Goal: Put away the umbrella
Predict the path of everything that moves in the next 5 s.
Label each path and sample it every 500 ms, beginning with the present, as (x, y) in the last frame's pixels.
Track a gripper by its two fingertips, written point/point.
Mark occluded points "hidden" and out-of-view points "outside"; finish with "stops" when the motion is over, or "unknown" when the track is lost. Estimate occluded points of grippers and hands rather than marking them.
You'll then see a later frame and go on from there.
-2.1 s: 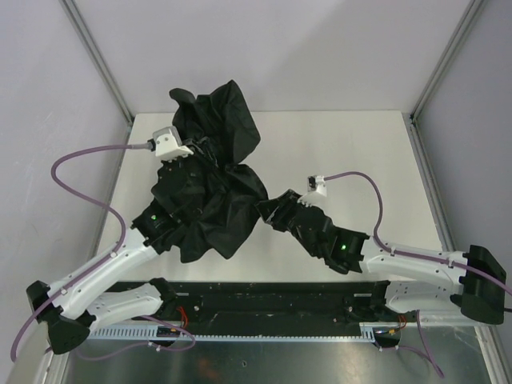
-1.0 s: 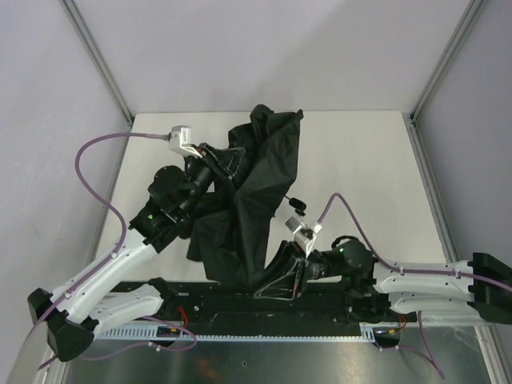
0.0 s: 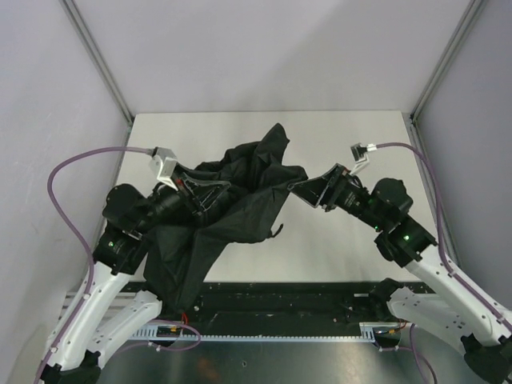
black folding umbrella: (221, 210) (224, 208) (230, 204) (232, 205) (231, 211) (230, 214) (228, 212) (229, 216) (227, 225) (226, 231) (226, 221)
robot's left gripper: (225, 174)/(230, 180) (224, 174)/(229, 179) (211, 161)/(216, 161) (208, 157)/(213, 158) (221, 171)/(225, 173) (220, 167)/(224, 170) (214, 181)/(218, 187) (216, 180)/(220, 187) (220, 205)/(223, 215) (226, 213)/(227, 224) (217, 195)/(221, 205)
robot's right gripper: (289, 186)/(297, 187) (274, 199)/(274, 199) (247, 267)/(247, 267) (233, 275)/(233, 275) (221, 268)/(221, 268) (224, 283)/(224, 274) (286, 246)/(288, 228) (222, 271)/(225, 265) (297, 242)/(305, 227) (298, 232)/(299, 221) (274, 260)/(274, 260)

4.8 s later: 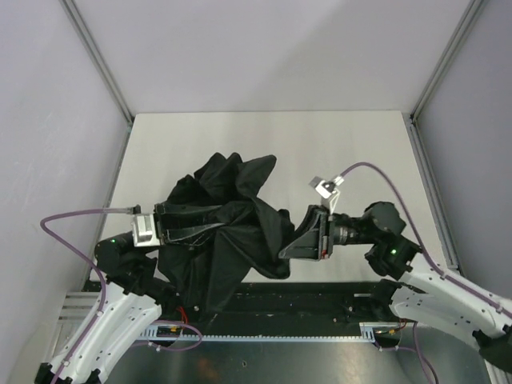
black folding umbrella: (225, 229) (227, 210) (225, 213) (224, 229) (225, 239) (226, 241) (225, 246) (224, 249) (227, 246) (235, 243) (241, 244)
robot's left gripper: (224, 207)/(226, 217) (206, 165)/(211, 170) (212, 165)/(216, 170) (228, 194)/(231, 204) (240, 204)/(240, 214) (252, 204)/(251, 212) (264, 215)/(261, 224) (271, 223)/(268, 233) (278, 219)/(276, 229) (284, 211)/(282, 222) (289, 209)/(287, 219)
robot's right gripper: (278, 251)/(277, 249) (257, 276)/(257, 276) (228, 274)/(229, 269) (301, 247)/(311, 228) (275, 242)/(286, 214) (259, 237)/(269, 208) (249, 248)/(252, 218) (250, 259)/(249, 227) (247, 254)/(247, 221) (251, 249)/(247, 216) (257, 243)/(253, 229)

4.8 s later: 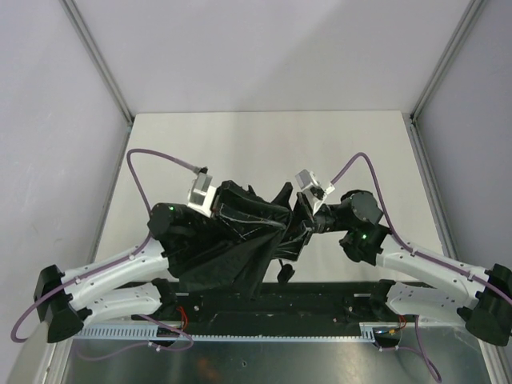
black folding umbrella: (240, 243) (245, 245) (244, 244) (260, 229) (265, 231) (263, 229) (267, 235) (272, 226) (281, 208) (290, 201) (291, 204)
robot's left gripper: (288, 213)/(285, 224) (288, 208)/(285, 224) (216, 175)/(226, 208) (228, 208)/(235, 218) (275, 211)/(275, 211) (225, 196)/(236, 210) (248, 208)/(253, 213) (265, 202)/(273, 215) (211, 180)/(231, 195) (269, 209)/(283, 226) (266, 210)/(273, 215)
robot's right gripper: (256, 250)/(248, 222) (259, 243)/(256, 234) (258, 240)/(257, 232) (271, 225)/(271, 217) (273, 232)/(272, 224) (282, 230)/(281, 222) (285, 234)/(283, 226) (283, 231)/(281, 223) (290, 195)/(294, 190) (291, 193)/(296, 190) (291, 198)/(295, 194)

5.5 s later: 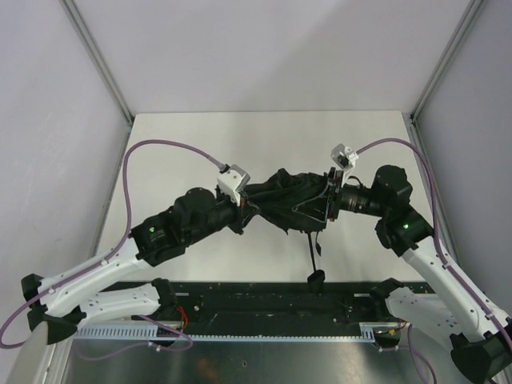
black folding umbrella: (292, 206) (345, 168) (335, 171) (283, 204) (265, 216) (260, 219) (261, 220) (262, 222) (261, 227) (258, 231) (256, 232)
robot's left gripper: (257, 205)/(258, 206) (198, 193)/(222, 203) (194, 209)/(215, 214) (202, 216)/(220, 217) (219, 242)/(233, 232) (214, 239)/(223, 217) (227, 228)/(235, 208) (227, 235)/(236, 216) (231, 230)/(234, 222) stops
robot's right gripper: (293, 205)/(295, 200) (335, 148)/(343, 146) (287, 185)/(290, 179) (259, 227)/(261, 221) (239, 238)/(241, 233) (238, 238)/(239, 233) (238, 238)/(240, 233) (239, 242)/(241, 236) (239, 243)/(241, 238) (252, 242)/(269, 227) (284, 243)/(301, 256)

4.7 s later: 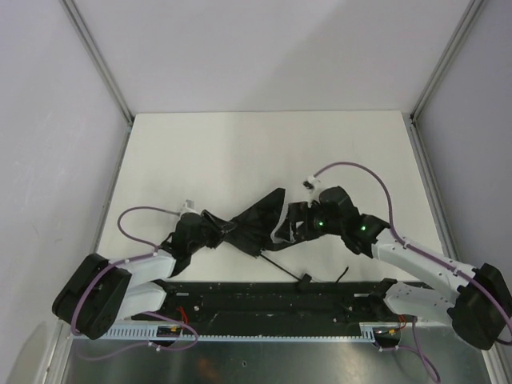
black folding umbrella: (257, 231) (255, 233) (254, 233) (254, 233) (254, 233) (254, 233) (255, 234) (256, 234) (257, 232) (253, 227) (249, 222)
robot's left gripper: (229, 231)/(234, 224) (227, 233)/(232, 227) (226, 234)/(231, 228) (228, 235)/(232, 228) (229, 234)/(233, 228) (229, 235)/(233, 228) (228, 237)/(232, 230) (233, 239)/(236, 231) (233, 239)/(237, 232) (221, 237)/(230, 219) (212, 238)/(218, 220)
robot's right gripper: (276, 235)/(296, 231) (278, 242)/(290, 258) (275, 240)/(275, 240) (261, 202)/(261, 202) (265, 181)/(265, 181) (280, 178)/(281, 177) (290, 172)/(314, 164) (243, 248)/(257, 223) (244, 253)/(249, 239) (239, 246)/(242, 239) (238, 238)/(240, 234)

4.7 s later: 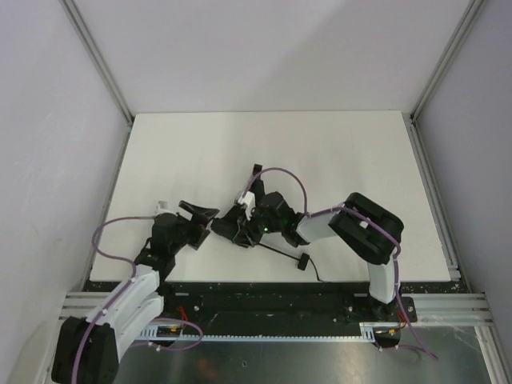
robot's left gripper: (209, 229)/(217, 210) (220, 241)/(224, 221) (225, 238)/(231, 216) (229, 224)/(232, 219) (232, 224)/(235, 219) (231, 227)/(235, 221) (230, 228)/(234, 222) (227, 225)/(230, 219) (206, 220)/(220, 202) (221, 236)/(231, 216) (222, 235)/(231, 216)
robot's right gripper: (236, 242)/(238, 236) (238, 237)/(240, 235) (238, 237)/(240, 235) (239, 235)/(241, 233) (239, 235)/(250, 228) (235, 253)/(246, 229) (240, 233)/(244, 225) (237, 234)/(241, 227) (232, 232)/(236, 227) (233, 234)/(236, 232) (234, 236)/(237, 235)

